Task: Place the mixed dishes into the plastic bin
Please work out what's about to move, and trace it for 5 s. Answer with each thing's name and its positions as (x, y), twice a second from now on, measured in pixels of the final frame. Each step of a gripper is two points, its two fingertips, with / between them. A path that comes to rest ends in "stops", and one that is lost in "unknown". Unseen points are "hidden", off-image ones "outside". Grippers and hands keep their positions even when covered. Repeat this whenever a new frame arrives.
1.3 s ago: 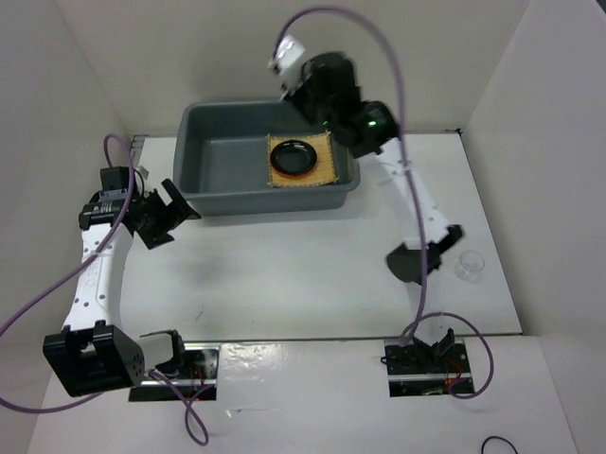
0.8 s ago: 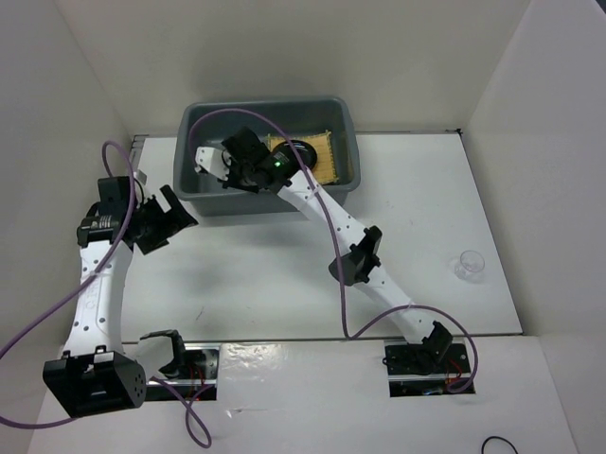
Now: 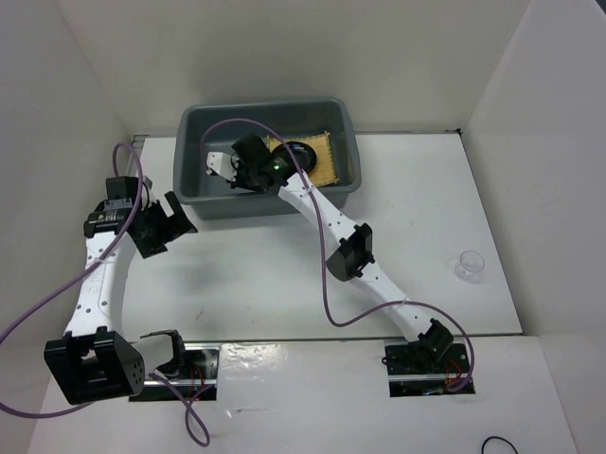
robot's left gripper: (167, 247)/(195, 230) (165, 249)/(193, 231) (165, 251)/(193, 233) (157, 248)/(186, 230) (152, 247)/(180, 227) (159, 250)/(187, 230) (162, 252)/(190, 233) (161, 253)/(190, 233) (164, 252)/(191, 232) (166, 249)/(193, 229) (168, 249)/(197, 231)
robot's right gripper: (250, 183)/(250, 181) (246, 182)/(247, 177) (242, 178)/(243, 170) (266, 148)/(283, 123) (429, 125)/(470, 108) (439, 269)/(470, 253) (453, 265)/(485, 256) (445, 266)/(465, 260) (431, 201)/(433, 200) (299, 104)/(300, 102) (256, 155)/(257, 153)

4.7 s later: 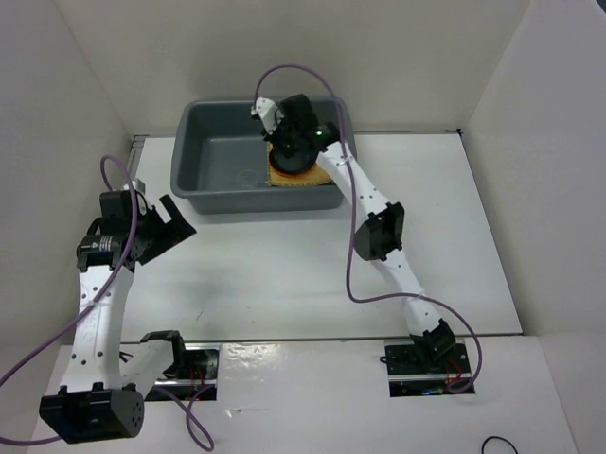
grey plastic bin: (264, 154) (264, 154) (264, 154) (264, 154) (264, 154) (264, 156) (265, 176) (268, 202) stops
clear plastic cup: (248, 181) (248, 181) (248, 181) (248, 181) (248, 181) hidden hidden (250, 239) stops
clear plastic cup: hidden hidden hidden hidden hidden hidden hidden (306, 81) (266, 146) hidden hidden
black plate: (292, 157) (292, 157) (292, 157) (292, 157) (292, 157) (292, 159) (292, 176) (293, 198) stops
yellow woven mat: (300, 159) (300, 159) (300, 159) (300, 159) (300, 159) (300, 161) (301, 178) (301, 200) stops
robot's left gripper: (164, 248)/(193, 230) (171, 249)/(200, 233) (178, 237)/(202, 226) (209, 146)/(209, 146) (292, 182)/(292, 182) (275, 195)/(275, 195) (278, 216)/(278, 216) (277, 238)/(277, 238) (183, 163)/(188, 161) (174, 208)/(181, 205) (155, 221)/(189, 208)
robot's right gripper: (275, 148)/(276, 147) (254, 154)/(255, 152) (257, 164)/(257, 163) (257, 119)/(258, 117) (292, 77)/(294, 76) (312, 67)/(314, 66) (311, 68)/(314, 66) (304, 81)/(305, 80) (259, 158)/(260, 156) (247, 212)/(248, 210) (246, 223)/(253, 204)

